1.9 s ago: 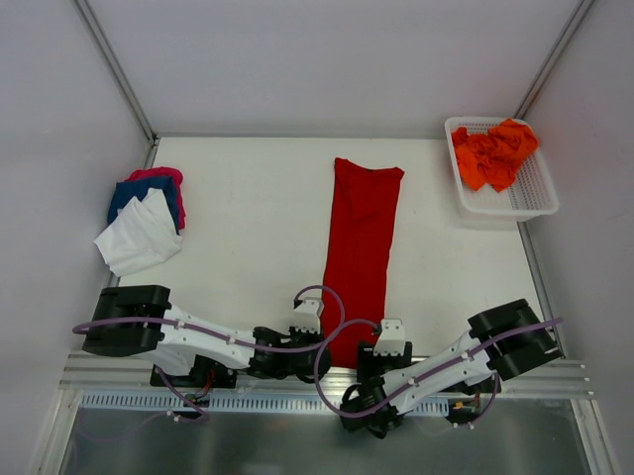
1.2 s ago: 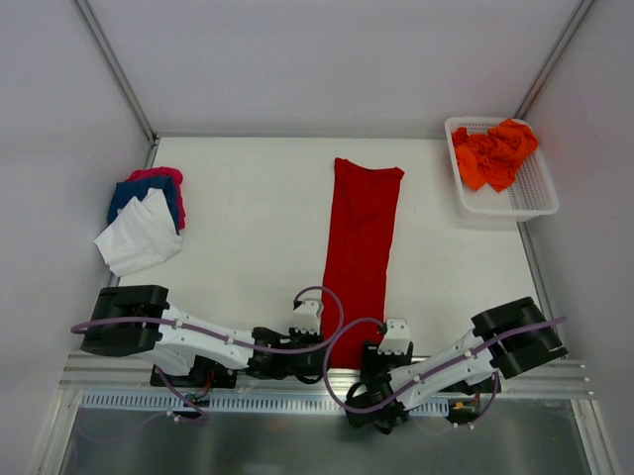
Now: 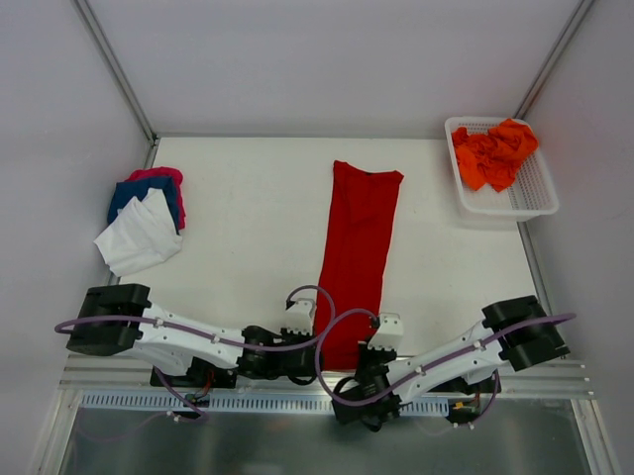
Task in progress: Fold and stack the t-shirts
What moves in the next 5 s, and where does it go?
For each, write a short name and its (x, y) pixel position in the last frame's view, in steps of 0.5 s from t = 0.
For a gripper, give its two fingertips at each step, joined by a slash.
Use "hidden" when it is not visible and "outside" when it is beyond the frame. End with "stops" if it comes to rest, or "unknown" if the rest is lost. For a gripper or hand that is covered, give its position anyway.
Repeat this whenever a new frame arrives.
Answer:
red t-shirt: (356, 265) (360, 250) (359, 239) (358, 229) (357, 227) (357, 224) (357, 223) (358, 223) (359, 223) (358, 221) (354, 220)
robot's left gripper: (317, 356)/(320, 357) (326, 310)/(328, 310) (330, 269)/(332, 269) (325, 240)/(327, 241) (334, 228)/(336, 228) (338, 219)/(340, 219) (311, 194)/(343, 196) (328, 221)/(329, 221) (333, 251)/(334, 251) (334, 260)/(335, 260) (335, 261)/(335, 261)
robot's right gripper: (365, 351)/(366, 351) (380, 321)/(381, 321) (383, 275)/(384, 275) (373, 247)/(373, 247) (378, 237)/(379, 237) (382, 230)/(382, 230) (378, 206)/(409, 211) (392, 226)/(392, 226) (376, 247)/(376, 247) (368, 237)/(368, 237) (369, 202)/(369, 202)

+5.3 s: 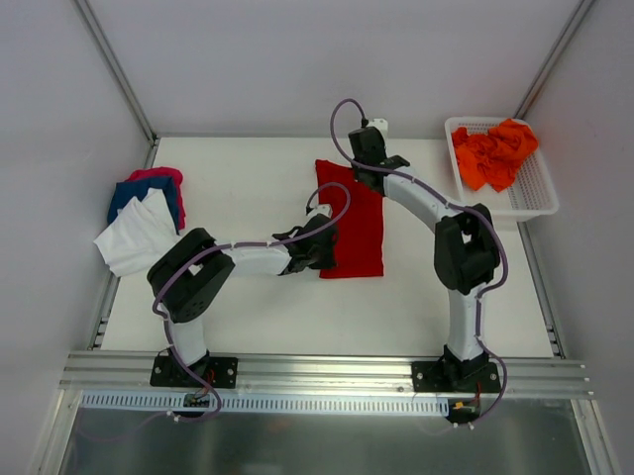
red t-shirt: (352, 221) (350, 223) (350, 223) (337, 243) (315, 277) (320, 288) (324, 295) stops
robot's left gripper: (334, 262)/(335, 262) (331, 264)/(332, 264) (331, 264)/(332, 264) (332, 272)/(333, 272) (334, 335)/(334, 335) (326, 351)/(326, 351) (286, 334)/(320, 334) (252, 356)/(289, 355) (239, 354)/(273, 361) (260, 332)/(287, 340) (276, 340)/(298, 343)
robot's right gripper: (368, 172)/(368, 172) (382, 214)/(382, 214) (369, 247)/(369, 247) (359, 268)/(359, 268) (353, 312)/(353, 312) (373, 331)/(373, 331) (375, 316)/(393, 315) (376, 339)/(401, 335) (366, 348)/(391, 345) (361, 350)/(386, 348) (360, 346)/(386, 343)

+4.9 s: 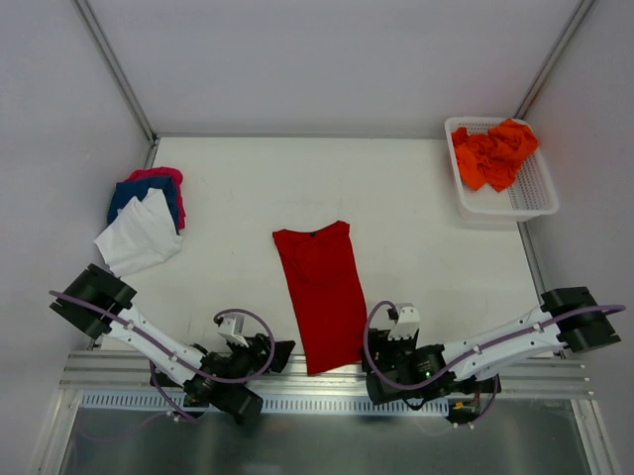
robot's left gripper: (271, 336)/(294, 341) (273, 337)/(295, 341) (275, 336)/(294, 337) (280, 338)/(298, 339) (284, 338)/(302, 339) (284, 304)/(308, 310) (316, 229)/(348, 250) (282, 273)/(307, 276) (293, 301)/(319, 300) (303, 299)/(324, 297) (299, 286)/(320, 282)
robot's right gripper: (361, 349)/(387, 346) (366, 339)/(390, 337) (366, 340)/(392, 338) (362, 340)/(389, 339) (362, 339)/(389, 339) (358, 340)/(387, 338) (352, 339)/(382, 337) (379, 302)/(394, 303) (361, 288)/(363, 288) (342, 288)/(342, 288) (342, 285)/(343, 285)

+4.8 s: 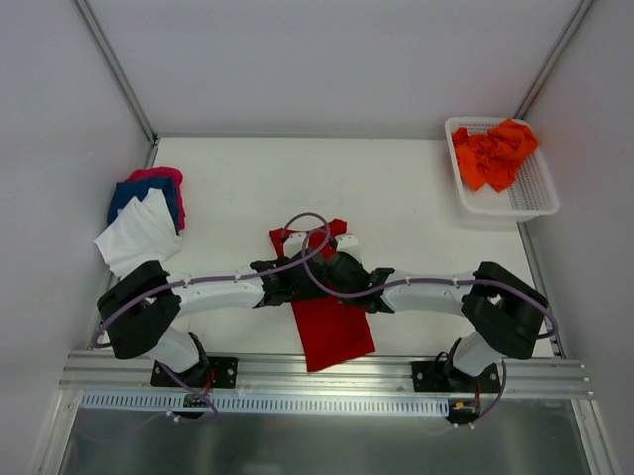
red t-shirt: (323, 296) (321, 274) (324, 264) stops
robot's left gripper: (305, 291)/(326, 287) (298, 268)/(317, 263) (291, 261)/(317, 257) (281, 310)/(313, 309) (293, 332)/(324, 329) (305, 338)/(331, 331) (319, 340)/(342, 334) (310, 343)/(334, 336) (301, 341)/(325, 334) (294, 335)/(319, 327) (304, 332)/(327, 324)
robot's right gripper: (342, 286)/(342, 286) (350, 284)/(356, 283) (359, 287)/(369, 285) (350, 305)/(368, 301) (353, 313)/(371, 310) stops

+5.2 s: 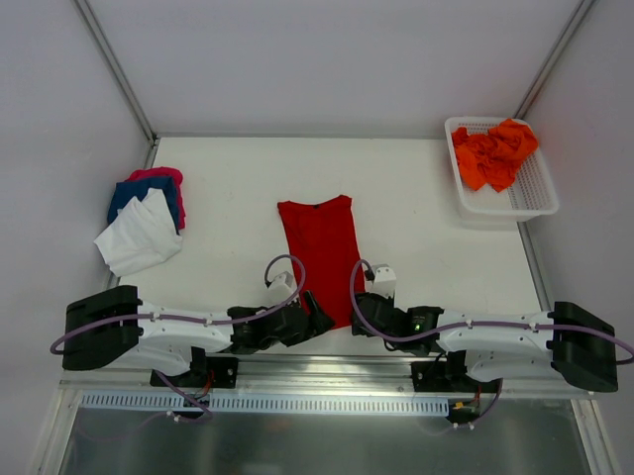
red t-shirt: (325, 264) (325, 265) (325, 266) (325, 267) (327, 269) (335, 277) (337, 270) (337, 257) (340, 241) (340, 226) (344, 221)
robot's left gripper: (310, 332)/(332, 324) (317, 333)/(318, 333) (316, 334)/(317, 333) (316, 334)/(317, 333) (314, 335)/(315, 335) (306, 347)/(307, 347) (298, 311)/(300, 311) (296, 273)/(297, 272) (305, 242)/(306, 242) (314, 204)/(315, 204) (315, 194)/(316, 194)
robot's right gripper: (351, 318)/(369, 315) (352, 317)/(370, 314) (356, 319)/(375, 317) (354, 318)/(371, 316) (362, 320)/(362, 320) (358, 335)/(359, 335) (359, 313)/(359, 313) (359, 279)/(359, 279) (363, 254)/(363, 254) (370, 221)/(371, 221) (367, 204)/(367, 204)

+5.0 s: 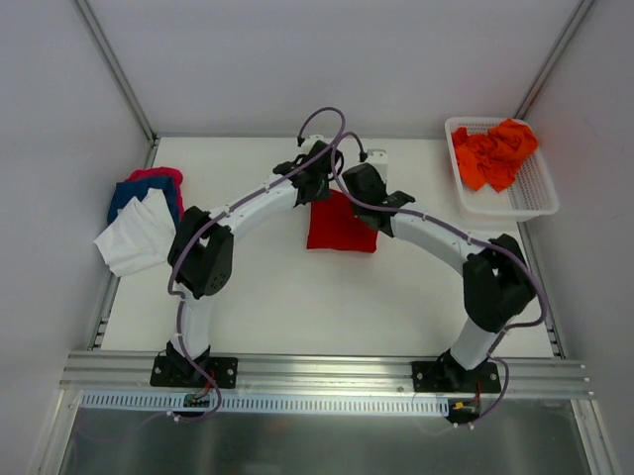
red t-shirt: (344, 221) (344, 220) (347, 221) (347, 221) (347, 221) (346, 221) (348, 224) (351, 227) (348, 228) (343, 229) (336, 242)
robot's left gripper: (316, 193)/(317, 193) (317, 195)/(318, 195) (295, 198)/(326, 198) (302, 182)/(330, 182) (317, 225)/(318, 225) (327, 216)/(328, 216) (331, 235)/(331, 235) (334, 239)/(334, 239) (330, 244)/(331, 244) (323, 246)/(323, 245) (316, 262)/(317, 262)
robot's right gripper: (368, 204)/(368, 204) (364, 206)/(364, 206) (367, 203)/(396, 202) (376, 194)/(398, 194) (364, 236)/(364, 236) (357, 233)/(357, 233) (361, 252)/(361, 252) (358, 271)/(359, 271) (343, 245)/(343, 245) (333, 245)/(333, 245) (366, 264)/(367, 264)

